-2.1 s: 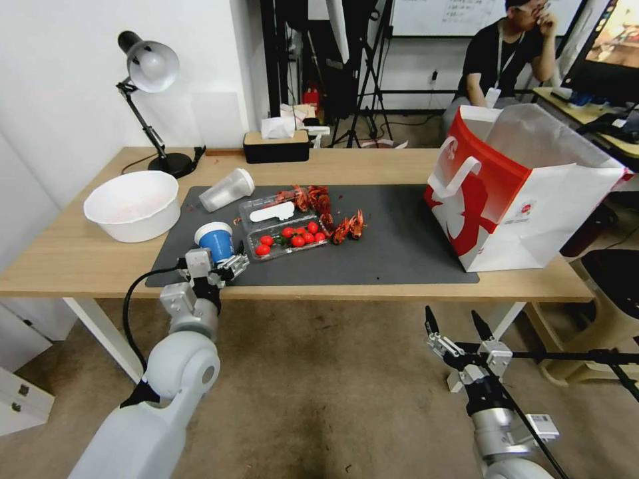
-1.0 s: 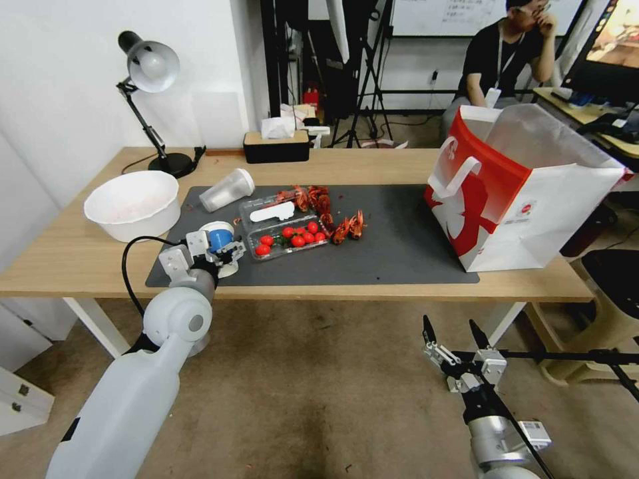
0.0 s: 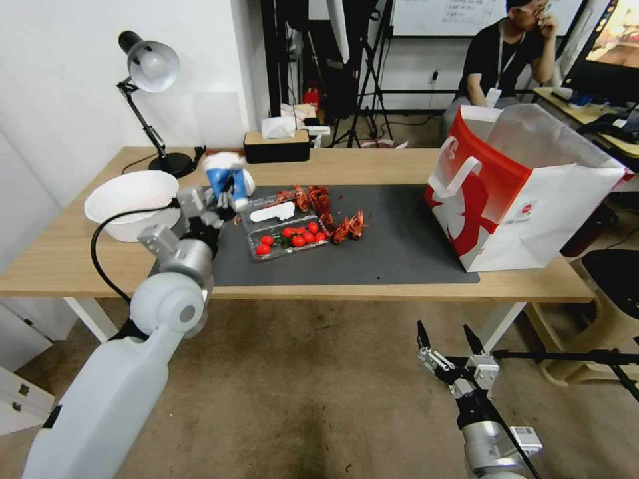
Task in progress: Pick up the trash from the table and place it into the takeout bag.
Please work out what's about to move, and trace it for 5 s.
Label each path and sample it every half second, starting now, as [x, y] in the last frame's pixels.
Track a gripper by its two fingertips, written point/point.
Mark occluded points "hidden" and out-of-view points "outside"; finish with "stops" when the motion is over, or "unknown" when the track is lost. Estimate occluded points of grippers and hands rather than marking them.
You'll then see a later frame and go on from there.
blue paper cup with white lid: [228, 181] [299, 127] [420, 94] [466, 99] [512, 104] hidden hidden hidden hidden hidden hidden
robot's left gripper: [234, 171]/[235, 170] [315, 122]/[316, 121] [435, 91]/[435, 91] [515, 86]/[515, 86] [530, 97]/[530, 97] [523, 113]/[532, 120] [496, 94]/[531, 122] [385, 110]/[429, 125] [323, 126]/[367, 132] [275, 153]/[316, 155] [228, 188]/[270, 188]
robot's right gripper: [466, 325]/[421, 321] [467, 319]/[421, 315] [464, 319]/[417, 315] [460, 324]/[414, 320] [456, 327]/[412, 324] [456, 328]/[412, 325] [455, 328]/[411, 325] [452, 330]/[408, 326] stops

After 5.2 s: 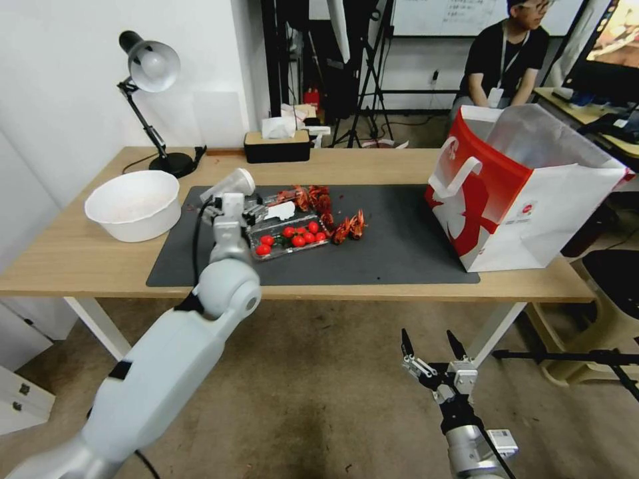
robot's left gripper: [211, 198]/[255, 196] [185, 228]/[231, 224] [178, 241]/[225, 236] [168, 253]/[216, 245] [169, 264]/[217, 256] [171, 257]/[219, 250] [197, 208]/[240, 209] [197, 166]/[236, 175] [223, 166]/[254, 184] [222, 169]/[250, 188] [223, 178]/[245, 192]

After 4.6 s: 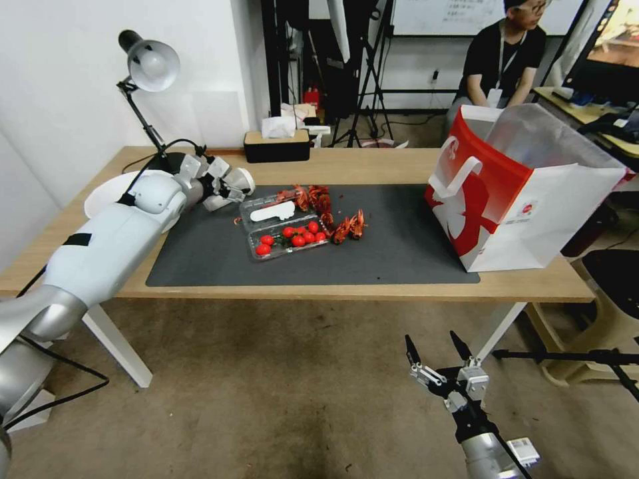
translucent white plastic cup: [228, 190] [229, 189] [247, 162] [340, 119] [437, 95] [536, 75] [537, 118] hidden hidden hidden hidden
robot's left gripper: [221, 170]/[249, 189] [224, 179]/[244, 191] [251, 151]/[257, 155] [344, 111]/[345, 111] [470, 83]/[471, 83] [547, 71]/[548, 71] [539, 115]/[539, 115] [531, 111]/[550, 123] [493, 104]/[538, 130] [379, 98]/[423, 111] [255, 132]/[300, 141]

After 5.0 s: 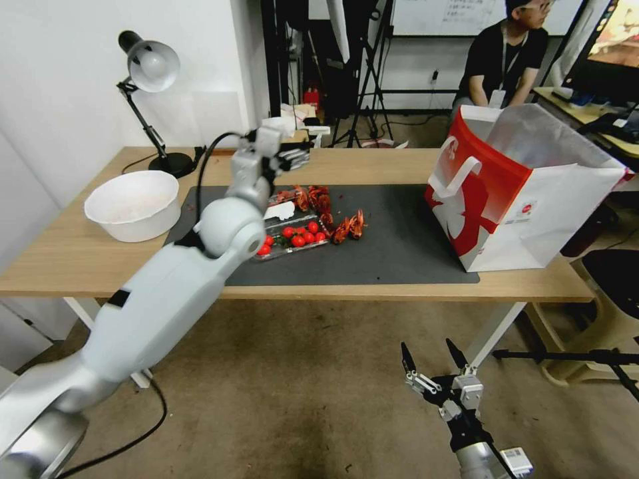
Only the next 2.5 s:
robot's left gripper: [255, 132]/[300, 141] [202, 197]/[247, 201] [172, 242]/[220, 242] [158, 249]/[207, 246] [148, 283]/[198, 277] [153, 304]/[202, 298]
robot's right gripper: [448, 339]/[405, 342] [448, 336]/[405, 340] [446, 335]/[403, 341] [446, 336]/[402, 341] [451, 330]/[407, 334] [469, 310]/[423, 310]

